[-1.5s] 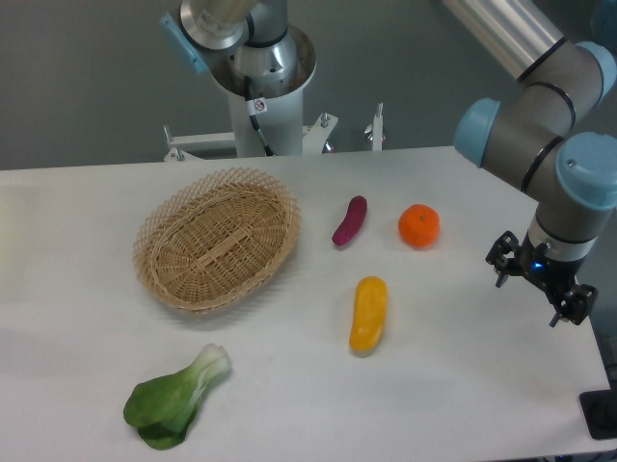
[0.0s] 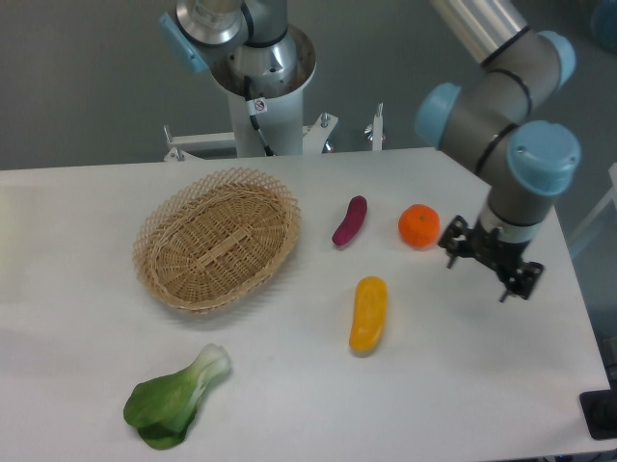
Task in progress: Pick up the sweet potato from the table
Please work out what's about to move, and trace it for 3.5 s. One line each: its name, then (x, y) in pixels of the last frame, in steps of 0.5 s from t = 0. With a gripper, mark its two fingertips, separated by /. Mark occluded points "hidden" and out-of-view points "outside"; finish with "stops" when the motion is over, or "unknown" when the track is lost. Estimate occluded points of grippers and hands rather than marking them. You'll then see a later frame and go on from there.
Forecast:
purple sweet potato: (350, 221) (350, 221) (350, 221) (350, 221) (352, 222) (369, 229) (417, 254) (466, 279)
gripper: (504, 293)/(455, 262) (415, 263)/(377, 231) (378, 249)/(344, 216) (370, 248)/(337, 216) (361, 241)/(341, 222) (363, 238)/(355, 232) (412, 257)/(404, 251) (474, 296)/(464, 290)

